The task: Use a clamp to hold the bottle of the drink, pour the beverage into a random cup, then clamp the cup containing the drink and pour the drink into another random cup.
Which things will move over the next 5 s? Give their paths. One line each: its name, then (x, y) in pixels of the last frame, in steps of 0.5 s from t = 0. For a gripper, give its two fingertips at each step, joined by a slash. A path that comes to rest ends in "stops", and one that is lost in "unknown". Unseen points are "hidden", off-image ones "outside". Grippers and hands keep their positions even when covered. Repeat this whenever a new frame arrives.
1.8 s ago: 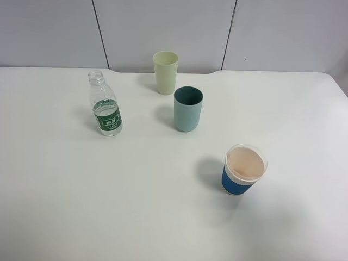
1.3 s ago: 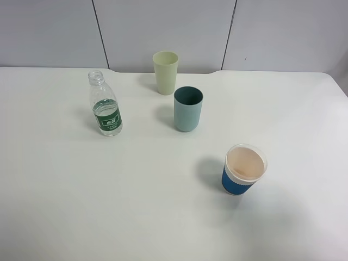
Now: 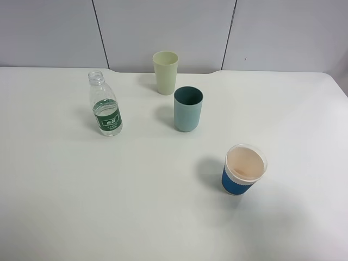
black robot gripper: outside outside outside outside outside (26, 139)/(0, 123) (53, 145)/(10, 130) (75, 144)/(29, 129) (89, 131)/(44, 116) (105, 125)/(66, 114) (116, 128)/(80, 115)

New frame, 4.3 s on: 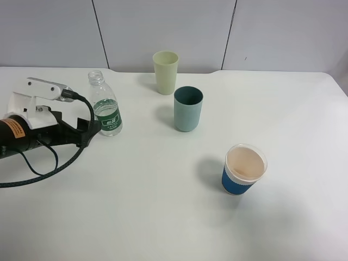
clear plastic bottle with green label: (106, 106) (106, 106) (106, 106) (107, 106) (110, 107) (111, 107) (106, 102) (81, 87) (77, 74) (124, 67) (136, 60)
black robot gripper: (101, 123)/(61, 113) (112, 127)/(75, 115) (122, 127)/(87, 114) (130, 118)/(96, 107) (129, 113)/(106, 105) (130, 112)/(107, 104) (125, 108)/(101, 100) (101, 94)/(72, 86) (97, 82)/(66, 69) (139, 80)/(115, 59) (150, 74)/(128, 50)

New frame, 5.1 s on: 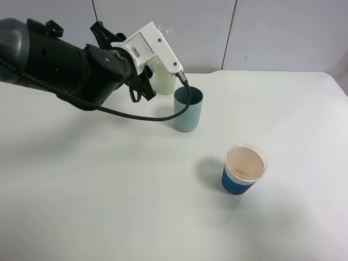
clear plastic bottle with green label: (136, 58) (140, 60) (144, 66) (147, 67) (148, 64) (147, 63) (146, 61) (145, 60) (142, 57) (141, 55) (141, 53)
black robot gripper: (151, 72)/(129, 48) (150, 77)/(134, 44) (149, 82)/(138, 48) (150, 82)/(145, 48) (148, 80)/(149, 45) (145, 79)/(149, 44) (143, 78)/(151, 44) (142, 77)/(150, 43) (139, 74)/(148, 40) (138, 72)/(148, 38) (138, 70)/(149, 37)

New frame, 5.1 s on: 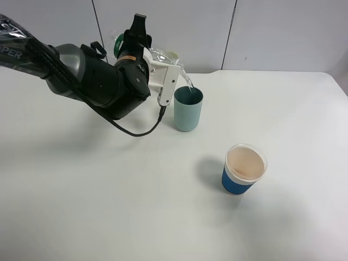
clear plastic bottle with green label: (141, 53) (142, 50) (143, 47) (144, 45) (149, 40) (151, 40) (150, 44) (144, 44) (136, 38) (108, 43) (79, 61)
black robot gripper: (138, 70)/(149, 36) (138, 67)/(151, 35) (138, 65)/(154, 34) (138, 62)/(156, 33) (141, 57)/(162, 31) (144, 56)/(162, 29) (146, 60)/(155, 29) (148, 60)/(142, 31) (149, 54)/(125, 34) (131, 51)/(102, 42) (105, 67)/(76, 61)

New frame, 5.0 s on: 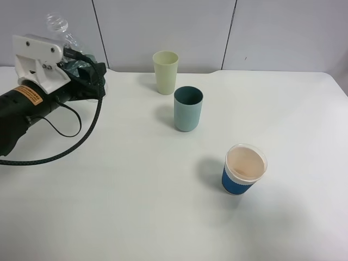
clear plastic bottle with green label: (79, 61) (63, 74) (79, 102) (87, 103) (91, 103) (83, 101) (79, 100) (81, 104) stops
black robot gripper: (105, 67)/(76, 61) (88, 79)/(59, 72) (98, 107)/(74, 99) (106, 108)/(82, 100) (109, 109)/(86, 101) (101, 106)/(79, 98) (97, 104)/(74, 97) (101, 111)/(75, 102) (105, 112)/(65, 101) (93, 112)/(52, 103) (61, 99)/(22, 92)

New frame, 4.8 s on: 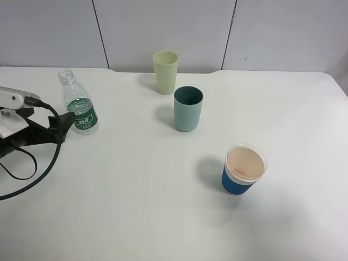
black robot gripper: (75, 115)/(34, 109) (33, 67)/(0, 59) outside outside outside outside outside outside outside outside outside

